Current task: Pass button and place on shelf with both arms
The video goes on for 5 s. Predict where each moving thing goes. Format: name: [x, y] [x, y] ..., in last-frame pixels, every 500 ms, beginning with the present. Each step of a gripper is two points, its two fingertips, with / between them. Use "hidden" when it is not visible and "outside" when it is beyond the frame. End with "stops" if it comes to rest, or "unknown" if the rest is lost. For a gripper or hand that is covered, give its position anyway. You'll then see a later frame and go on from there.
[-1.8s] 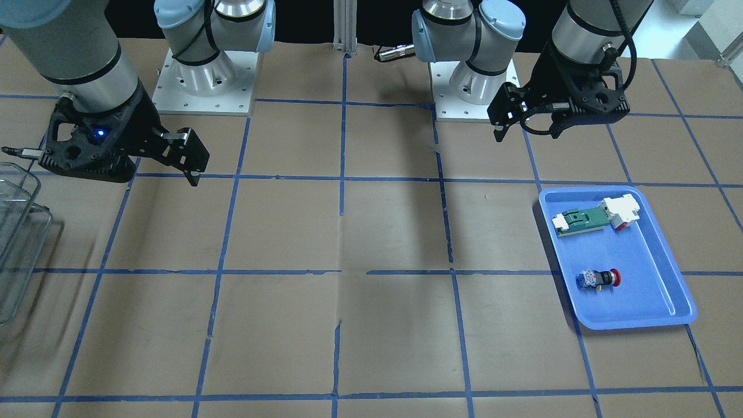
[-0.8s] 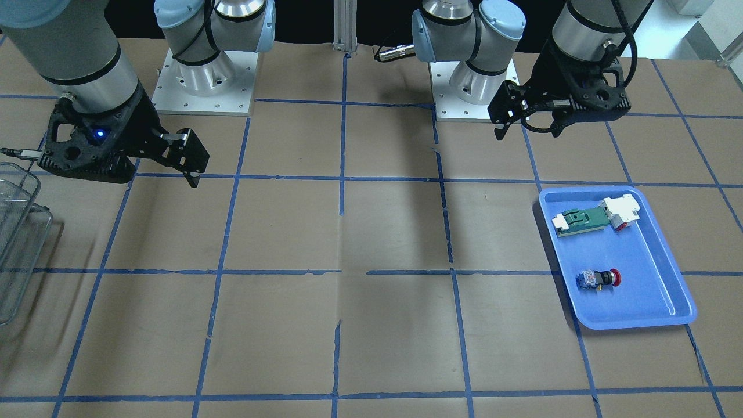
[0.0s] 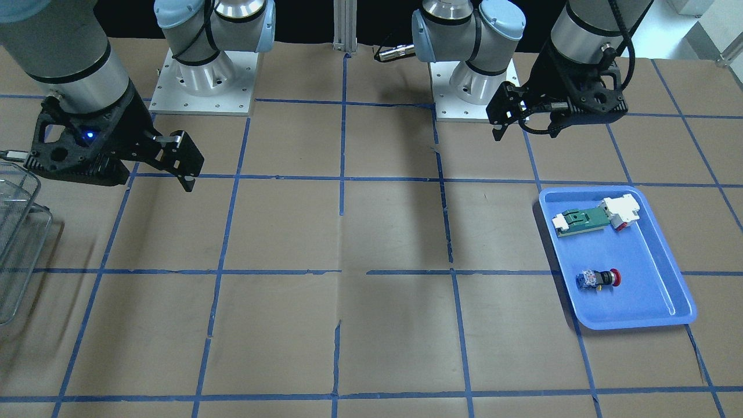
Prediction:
robot's left gripper: [548, 135]/[498, 138] [551, 133]/[501, 136] [606, 142]/[562, 154] [665, 166]/[642, 191] [669, 196]/[665, 230] [649, 232]/[661, 270] [632, 247]/[646, 285] [617, 253]/[632, 291] [609, 254]/[623, 291] [603, 255]/[617, 292] [600, 256]/[613, 292]

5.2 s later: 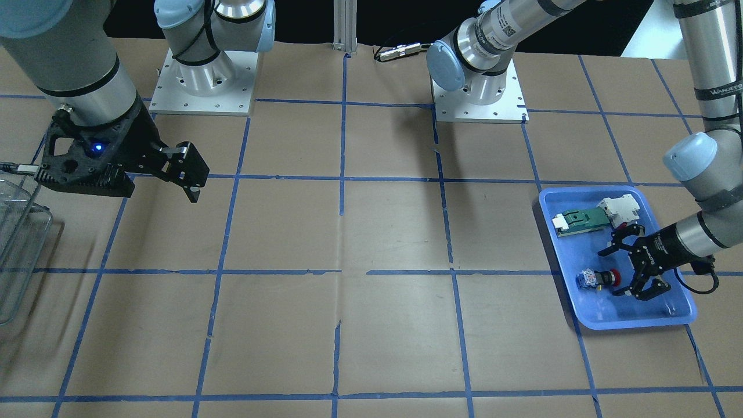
red-capped push button: [599, 279] [599, 279] [599, 278] [598, 275] [591, 272] [542, 269] [492, 265] [423, 246] [356, 221] [324, 200] [291, 180]
robot's left gripper: [599, 256]/[612, 292] [601, 255]/[614, 291] [601, 256]/[614, 291] [602, 266]/[608, 282] [601, 263]/[607, 279] [597, 268]/[602, 285] [527, 269]/[525, 286] [434, 241]/[428, 258] [375, 221]/[368, 239] [330, 199]/[322, 217] [309, 180]/[300, 197]
robot's right gripper: [193, 198]/[134, 192] [194, 198]/[134, 193] [194, 199]/[134, 194] [194, 200]/[134, 195] [194, 200]/[135, 195] [198, 198]/[137, 197] [207, 186]/[147, 204] [202, 171]/[150, 208] [207, 156]/[178, 205] [227, 154]/[215, 204] [248, 152]/[238, 201]

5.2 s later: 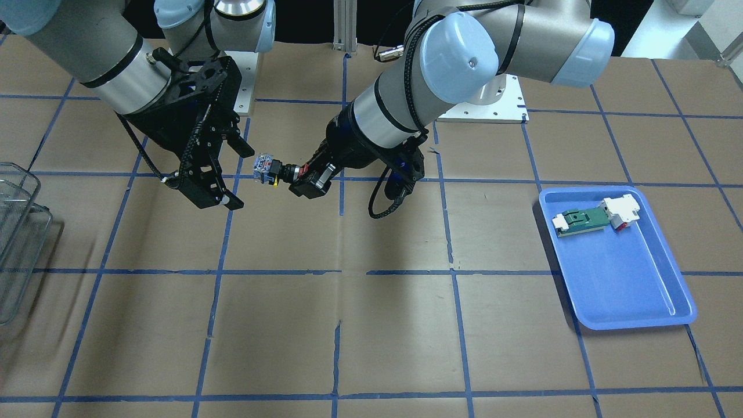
red-capped push button: [276, 171] [276, 168] [275, 164] [274, 160] [273, 156] [272, 155] [272, 154] [204, 175] [132, 196] [94, 208] hidden
robot's left gripper: [305, 174]/[295, 190] [304, 171]/[294, 188] [303, 170]/[293, 187] [303, 168]/[293, 185] [302, 163]/[292, 180] [301, 161]/[291, 178] [298, 155]/[287, 175] [326, 158]/[307, 190] [447, 206]/[426, 236] [571, 184]/[536, 211] [595, 135]/[551, 157]
robot's right gripper: [251, 157]/[240, 205] [261, 151]/[250, 198] [261, 147]/[251, 194] [267, 139]/[258, 185] [269, 147]/[263, 181] [269, 154]/[265, 175] [269, 155]/[265, 175] [261, 159]/[257, 180] [174, 185]/[166, 206] [43, 203]/[31, 223] outside

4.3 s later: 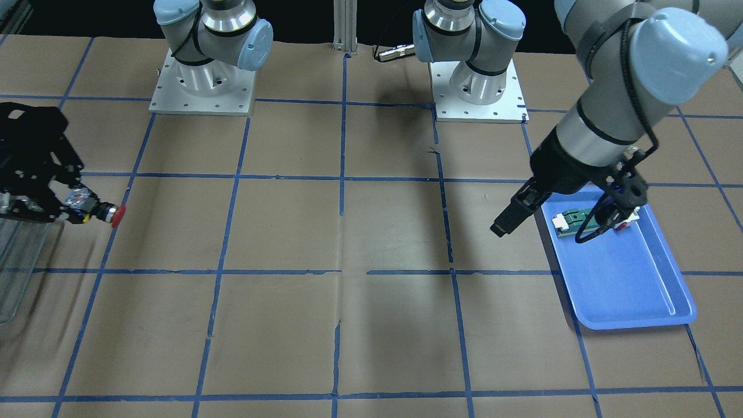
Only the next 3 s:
robot's left gripper: [517, 203]/[491, 232] [589, 153]/[548, 176] [587, 132]/[538, 148] [557, 133]/[504, 138] [548, 128]/[496, 131] [549, 127]/[497, 128] [551, 123]/[499, 124]
robot's right gripper: [98, 198]/[88, 219] outside outside outside outside [96, 179]/[52, 221] [183, 192]/[124, 217]

